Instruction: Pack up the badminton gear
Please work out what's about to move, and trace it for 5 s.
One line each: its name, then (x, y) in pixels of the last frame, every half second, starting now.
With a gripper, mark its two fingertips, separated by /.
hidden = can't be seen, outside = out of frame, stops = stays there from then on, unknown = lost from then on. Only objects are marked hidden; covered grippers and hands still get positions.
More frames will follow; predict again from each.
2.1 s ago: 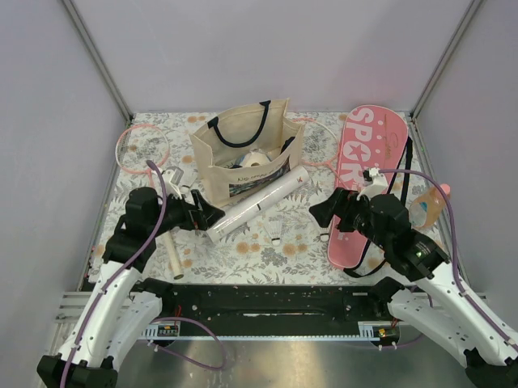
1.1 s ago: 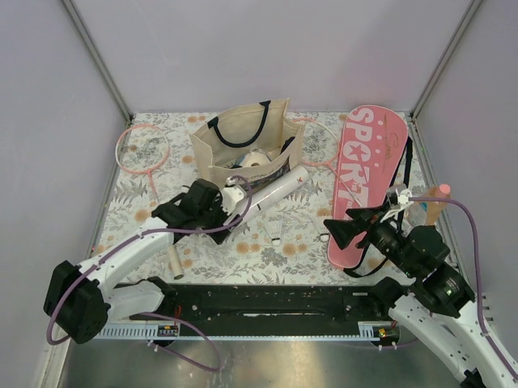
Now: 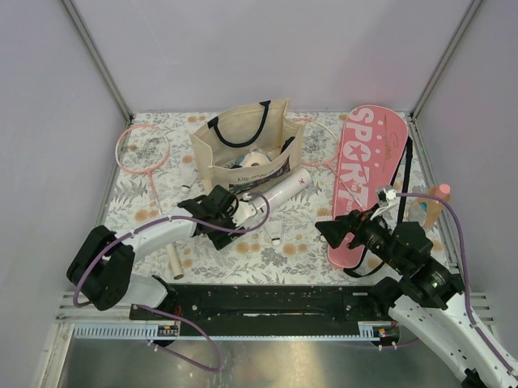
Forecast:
white shuttlecock tube: (261, 205) (265, 208) (271, 208) (273, 213) (275, 215) (293, 195) (312, 174) (291, 215) (289, 242) (290, 252) (289, 255)
white shuttlecock: (274, 231) (278, 232) (286, 233) (291, 234) (294, 236) hidden hidden hidden hidden hidden hidden
robot's left gripper: (217, 227)/(226, 243) (222, 226)/(233, 242) (230, 223)/(242, 237) (236, 227)/(250, 240) (241, 225)/(254, 237) (241, 223)/(258, 242) (232, 197)/(251, 218) (215, 164)/(236, 183) (248, 181)/(259, 191) (250, 184)/(262, 198) (259, 186)/(266, 197)
robot's right gripper: (316, 222)/(335, 217) (301, 220)/(317, 225) (294, 204)/(307, 218) (285, 193)/(296, 211) (283, 196)/(293, 215) (286, 188)/(295, 203) (303, 176)/(321, 171) (282, 225)/(287, 203) (283, 259)/(283, 239) (285, 263)/(284, 244) (283, 264)/(282, 246)

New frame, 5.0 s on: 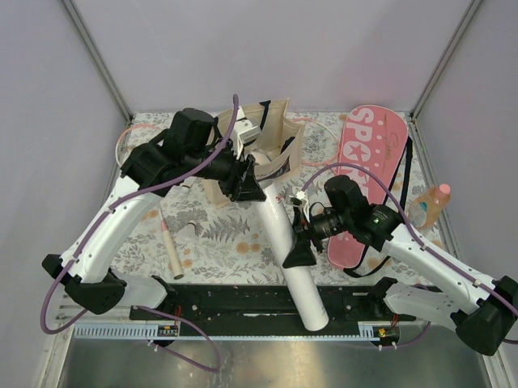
white shuttlecock tube: (289, 255) (288, 255) (288, 256) (289, 257) (294, 249) (307, 231) (318, 215) (307, 205) (298, 197) stops
robot's left gripper: (260, 187)/(266, 197) (260, 188)/(260, 188) (252, 189)/(252, 189) (250, 180)/(250, 180) (240, 163)/(240, 163) (218, 200)/(218, 200) (228, 233)/(231, 233) (247, 223)/(262, 229) (274, 237)/(282, 249) (278, 238)/(283, 245) (279, 236)/(285, 247)
robot's right gripper: (283, 265)/(282, 247) (280, 260)/(284, 245) (280, 260)/(284, 245) (279, 259)/(282, 243) (281, 259)/(286, 245) (295, 231)/(308, 219) (303, 215)/(319, 206) (294, 207)/(308, 199) (287, 192)/(296, 187) (284, 188)/(291, 184) (279, 189)/(284, 187)

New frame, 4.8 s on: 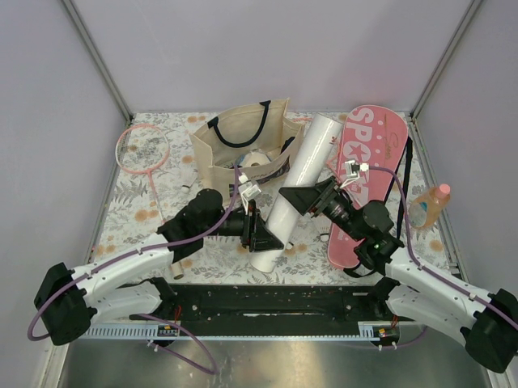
white shuttlecock tube: (296, 193) (305, 193) (347, 185) (374, 195) (380, 198) (373, 200) (358, 204) (322, 207) (303, 210) stops
white shuttlecock: (294, 236) (294, 236) (294, 236) (294, 236) (290, 240) (283, 238) (281, 215) (241, 174) (229, 168) (242, 182) (254, 191)
robot's left gripper: (279, 238)/(284, 245) (268, 229)/(279, 246) (262, 218)/(279, 233) (294, 211)/(304, 227) (297, 232)/(302, 240) (292, 241)/(293, 243) (291, 221)/(291, 221) (247, 165)/(247, 165) (222, 166)/(222, 166) (241, 182)/(241, 182) (258, 190)/(258, 190)
robot's right gripper: (280, 188)/(286, 186) (284, 191)/(290, 188) (327, 184)/(345, 182) (352, 194)/(372, 192) (354, 196)/(375, 194) (350, 198)/(370, 195) (336, 203)/(356, 199) (304, 214)/(320, 200) (293, 224)/(300, 201) (291, 223)/(298, 200) (290, 222)/(297, 199)

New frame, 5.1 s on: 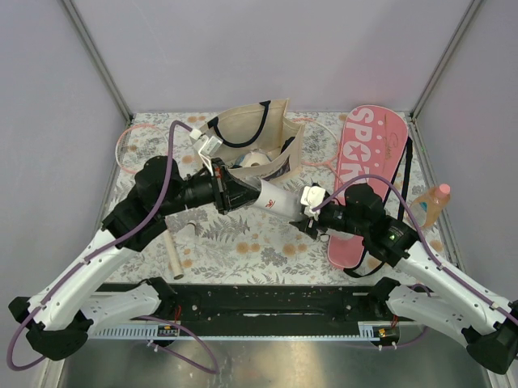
white shuttlecock tube: (302, 210) (301, 207) (311, 191) (352, 190) (387, 189) (385, 191) (375, 192) (352, 195) (317, 204) (299, 215) (298, 216)
white shuttlecock: (322, 228) (322, 228) (322, 228) (322, 228) (322, 228) (322, 228) (316, 222) (291, 202) (241, 179) (222, 184) (242, 196)
robot's left gripper: (262, 193)/(262, 193) (254, 190)/(262, 198) (233, 183)/(245, 195) (271, 195)/(284, 203) (311, 207)/(321, 215) (322, 214)/(327, 219) (317, 229)/(317, 229) (303, 195)/(303, 195) (232, 176)/(232, 176) (221, 189)/(221, 189) (240, 196)/(240, 196)
robot's right gripper: (290, 222)/(297, 199) (290, 224)/(297, 201) (298, 200)/(315, 183) (336, 186)/(358, 179) (358, 191)/(379, 185) (356, 192)/(377, 186) (349, 193)/(370, 187) (330, 199)/(350, 190) (296, 217)/(310, 200) (290, 226)/(297, 205) (289, 229)/(295, 207)

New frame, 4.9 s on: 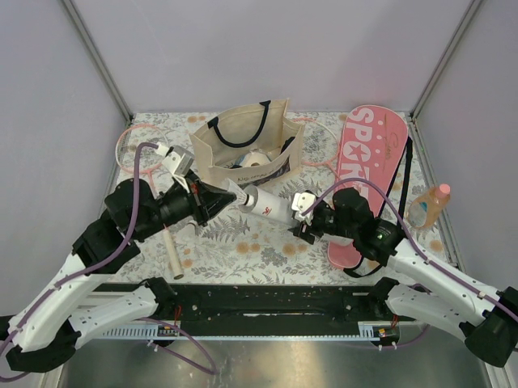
white shuttlecock tube: (298, 216) (298, 217) (299, 218) (299, 218) (303, 220) (304, 219) (303, 219) (303, 219) (302, 222) (299, 228) (297, 228)
white shuttlecock: (238, 194) (247, 197) (254, 199) (261, 200) (275, 196) (278, 196) (276, 196) (275, 196) (271, 201) (261, 212) (253, 214)
white shuttlecock: (185, 232) (185, 232) (185, 232) (185, 232) (185, 232) (185, 232) hidden hidden hidden (206, 185) (222, 197)
robot's left gripper: (237, 195)/(237, 195) (255, 202)/(255, 202) (254, 200)/(262, 208) (229, 180)/(244, 193) (185, 193)/(205, 186) (182, 224)/(194, 210) (180, 232)/(187, 218) (183, 233)/(188, 224) (182, 218)/(182, 218) (189, 182)/(189, 182) (219, 200)/(219, 200)
robot's right gripper: (289, 229)/(295, 207) (288, 229)/(294, 207) (288, 232)/(294, 210) (290, 231)/(297, 209) (293, 232)/(302, 210) (294, 232)/(303, 210) (293, 232)/(303, 210) (293, 233)/(302, 211) (293, 233)/(302, 211) (292, 240)/(298, 218) (290, 240)/(294, 218)

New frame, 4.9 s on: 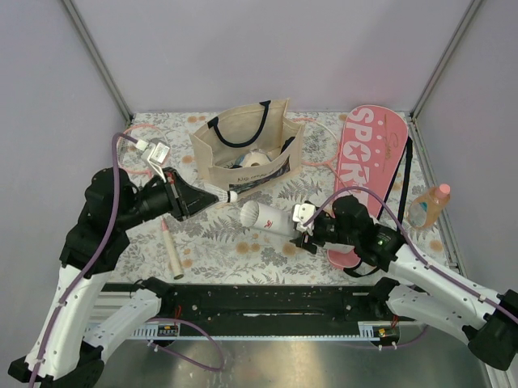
white shuttlecock: (221, 195) (229, 207) (237, 215) hidden hidden hidden hidden (256, 217) stops
robot's left gripper: (218, 196)/(218, 196) (222, 208)/(222, 208) (241, 217)/(241, 217) (248, 219)/(248, 219) (251, 220)/(251, 220) (240, 213)/(246, 219) (211, 188)/(228, 192) (169, 166)/(184, 158) (179, 147)/(187, 140) (188, 167)/(195, 161) (179, 186)/(187, 181)
robot's right gripper: (290, 240)/(295, 218) (288, 241)/(293, 219) (284, 242)/(287, 220) (282, 243)/(285, 221) (280, 242)/(284, 220) (281, 240)/(285, 217) (285, 242)/(289, 219) (288, 240)/(294, 217) stops

